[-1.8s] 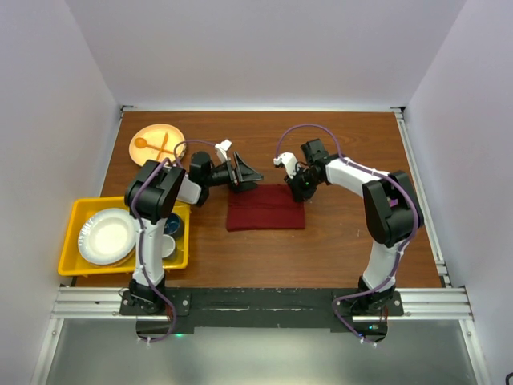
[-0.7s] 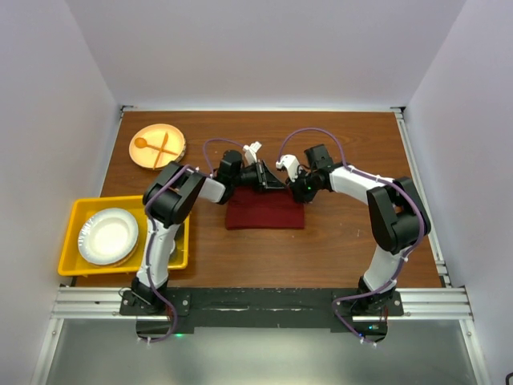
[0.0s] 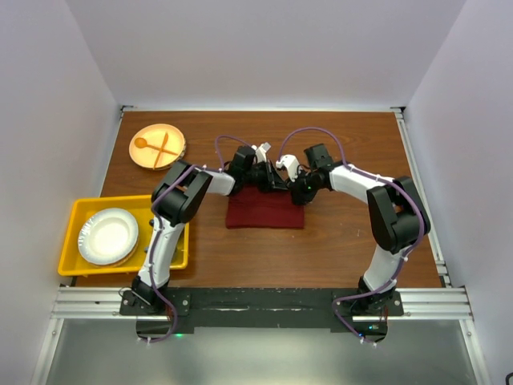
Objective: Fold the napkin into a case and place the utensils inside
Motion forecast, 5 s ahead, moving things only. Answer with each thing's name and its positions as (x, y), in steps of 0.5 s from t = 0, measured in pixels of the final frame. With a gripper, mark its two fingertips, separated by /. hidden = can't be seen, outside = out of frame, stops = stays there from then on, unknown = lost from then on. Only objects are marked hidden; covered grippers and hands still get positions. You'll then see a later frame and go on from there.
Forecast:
robot's left gripper: (289, 188)/(289, 188) (289, 188)/(289, 188) (288, 188)/(288, 188) (288, 188)/(288, 188) (288, 188)/(288, 188) (288, 188)/(288, 188) (288, 188)/(288, 188) (273, 190)/(280, 186) (257, 190)/(266, 182) (239, 158)/(254, 174) (260, 223)/(259, 232)
robot's right gripper: (293, 202)/(296, 199) (287, 189)/(298, 182) (281, 183)/(292, 189) (287, 184)/(298, 193) (285, 188)/(296, 196) (288, 197)/(297, 208) (288, 188)/(296, 195) (287, 192)/(298, 200) (287, 192)/(298, 200) (291, 196)/(297, 200) (290, 198)/(297, 200)

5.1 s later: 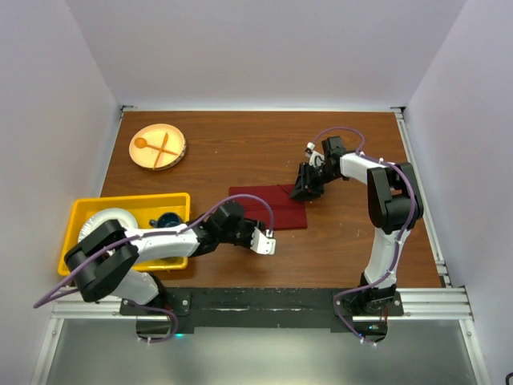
robot's left gripper: (261, 226)/(260, 235) (260, 230)/(260, 230) (262, 231)/(262, 231) (263, 216)/(263, 216) (261, 226)/(259, 233) (263, 228)/(261, 235) (264, 228)/(264, 228) (263, 216)/(263, 216) (262, 205)/(262, 205) (261, 195)/(261, 195) (259, 199)/(259, 199)

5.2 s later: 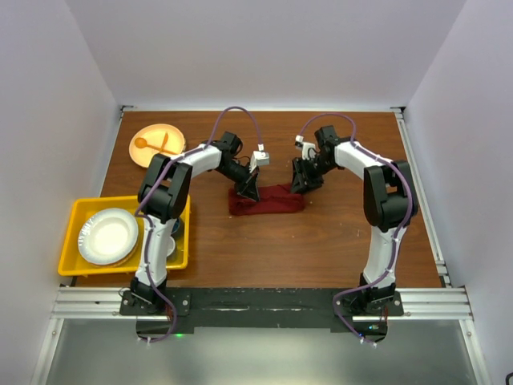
dark red cloth napkin: (266, 200) (266, 200) (266, 200) (266, 202) (265, 209) (265, 219) (266, 219) (266, 220) (265, 219) (262, 217) (260, 216)
robot's left gripper: (259, 200)/(259, 200) (259, 200)/(259, 200) (259, 199)/(259, 199) (259, 200)/(259, 200) (256, 212)/(256, 212) (255, 199)/(255, 208) (269, 203)/(270, 217) (277, 211)/(277, 222) (276, 213)/(276, 213) (272, 213)/(272, 213) (270, 211)/(270, 211)
robot's right gripper: (291, 194)/(299, 194) (284, 187)/(295, 183) (280, 195)/(285, 186) (282, 203)/(284, 199) (283, 213)/(283, 213) (285, 219)/(285, 219) (284, 218)/(284, 218) (284, 219)/(284, 219) (282, 215)/(285, 213) (281, 198)/(285, 196) (283, 204)/(285, 203)

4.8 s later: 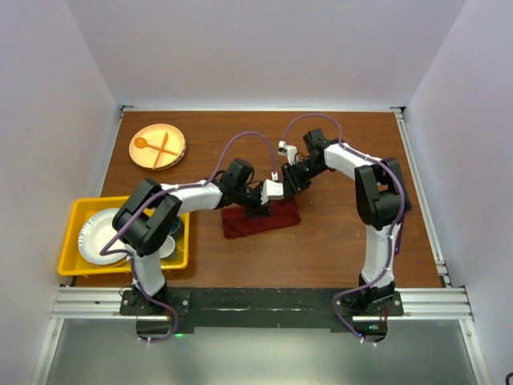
robot's left gripper: (271, 214)/(271, 214) (267, 208)/(267, 208) (267, 209)/(267, 209) (267, 209)/(267, 209) (267, 209)/(267, 209) (265, 207)/(266, 214) (275, 199)/(277, 212) (279, 205)/(279, 206) (280, 206)/(280, 206) (278, 212)/(278, 212) (275, 218)/(275, 218)

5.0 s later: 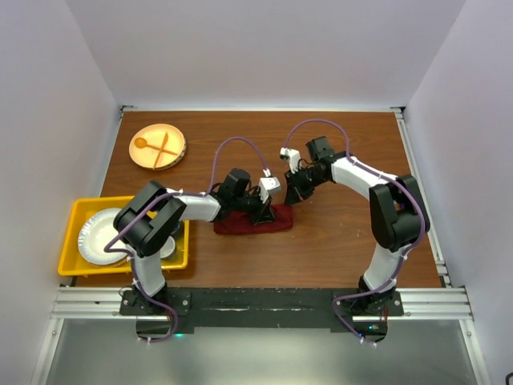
robot's right gripper: (285, 204)/(285, 204) (282, 212)/(283, 211) (279, 214)/(282, 211) (279, 209)/(281, 207) (277, 209)/(282, 204) (279, 210)/(283, 205) (284, 204)/(285, 204) (283, 215)/(285, 213) stops

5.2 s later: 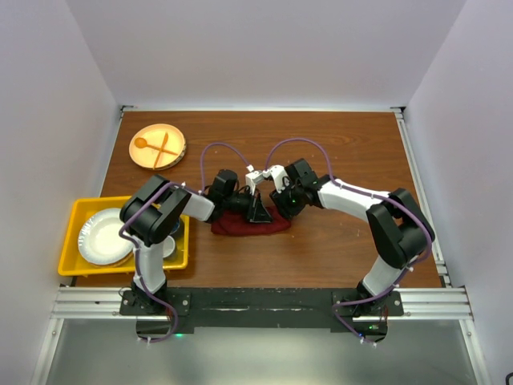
robot's right gripper: (279, 217)/(284, 211) (279, 214)/(282, 210) (279, 210)/(279, 210) (265, 212)/(267, 209) (269, 208)/(273, 202) (273, 210)/(277, 205) (276, 207)/(276, 207) stops

